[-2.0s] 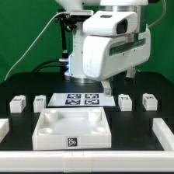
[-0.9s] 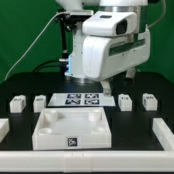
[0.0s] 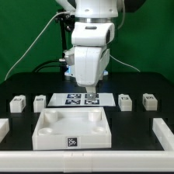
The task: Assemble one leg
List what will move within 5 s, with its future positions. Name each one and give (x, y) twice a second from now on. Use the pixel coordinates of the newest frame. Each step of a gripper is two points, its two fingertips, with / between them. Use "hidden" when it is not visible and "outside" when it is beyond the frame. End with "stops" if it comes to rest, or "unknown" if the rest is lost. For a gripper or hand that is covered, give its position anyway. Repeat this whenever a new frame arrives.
white square tabletop: (72, 128) (72, 128) (72, 128) (73, 128) (75, 128) (78, 128) (86, 130) (124, 135) stops
robot gripper: (92, 99)/(97, 87) (86, 101)/(87, 89) (81, 112)/(83, 100) (80, 114)/(82, 105) (80, 114)/(81, 108) (82, 114)/(82, 111) (91, 116)/(91, 113) (125, 123)/(124, 119) (125, 125)/(122, 118) (125, 128)/(121, 114) (126, 111)/(122, 98)

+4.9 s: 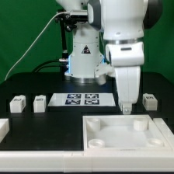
white table leg with tags: (150, 102) (150, 102) (150, 102) (150, 102) (150, 102) (150, 102) (150, 102) (150, 102) (151, 102) (151, 95) (152, 84)
robot gripper: (126, 113)/(122, 100) (125, 104)/(122, 92) (128, 100)/(137, 90) (134, 100)/(162, 93) (138, 100)/(170, 95) (136, 100)/(168, 97) (136, 102)/(167, 100) (137, 104)/(167, 103) (142, 104)/(162, 103) (144, 96)/(159, 96) (145, 84)/(160, 84)

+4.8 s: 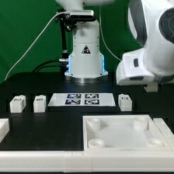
white table leg with tags: (151, 85) (154, 84) (157, 84) (158, 86) (152, 88) (145, 89) (141, 91) (147, 98) (154, 106) (154, 110) (156, 118)
robot gripper: (144, 85)/(159, 84) (147, 84)/(162, 83) (150, 82)/(166, 80) (150, 78)/(167, 75) (143, 79)/(161, 76) (137, 79)/(155, 76) (132, 80)/(150, 76) (138, 86)/(157, 82) (144, 93)/(165, 89) (144, 97)/(165, 92) (145, 106)/(166, 101)

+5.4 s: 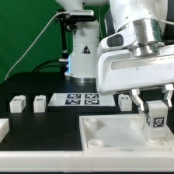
white square tabletop: (122, 135) (124, 135) (124, 136) (124, 136) (124, 136) (124, 136) (124, 136) (124, 136) (124, 136) (125, 135) (126, 134)
white table leg with tags: (156, 121) (155, 124) (155, 125) (155, 125) (155, 125) (155, 125) (155, 125) (155, 125) (154, 125) (154, 125) (156, 125)
robot gripper: (146, 109)/(166, 104) (143, 114)/(169, 109) (139, 117)/(172, 111) (136, 117)/(172, 111) (136, 118)/(172, 111) (136, 117)/(172, 109) (136, 116)/(172, 109) (137, 115)/(172, 110) (142, 115)/(165, 112) (144, 112)/(166, 115) (149, 109)/(167, 116)

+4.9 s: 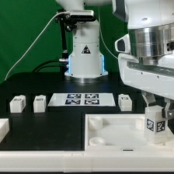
robot gripper: (150, 109)/(165, 116) (144, 110)/(172, 117) (138, 117)/(172, 117) (141, 120)/(172, 113) (147, 120)/(170, 114) (147, 119)/(169, 115) (144, 117)/(164, 121) (147, 116)/(162, 122) (139, 116)/(171, 124) (136, 120)/(172, 121) (139, 122)/(172, 116)

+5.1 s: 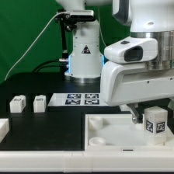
robot gripper: (140, 123)/(172, 115) (146, 122)/(166, 117) (144, 120)/(166, 121) (147, 118)/(163, 124) (145, 118)/(168, 125) (141, 118)/(172, 127) (138, 122)/(172, 121) (141, 125)/(172, 118) (147, 123)/(168, 121) (146, 122)/(166, 125) (149, 120)/(162, 127)

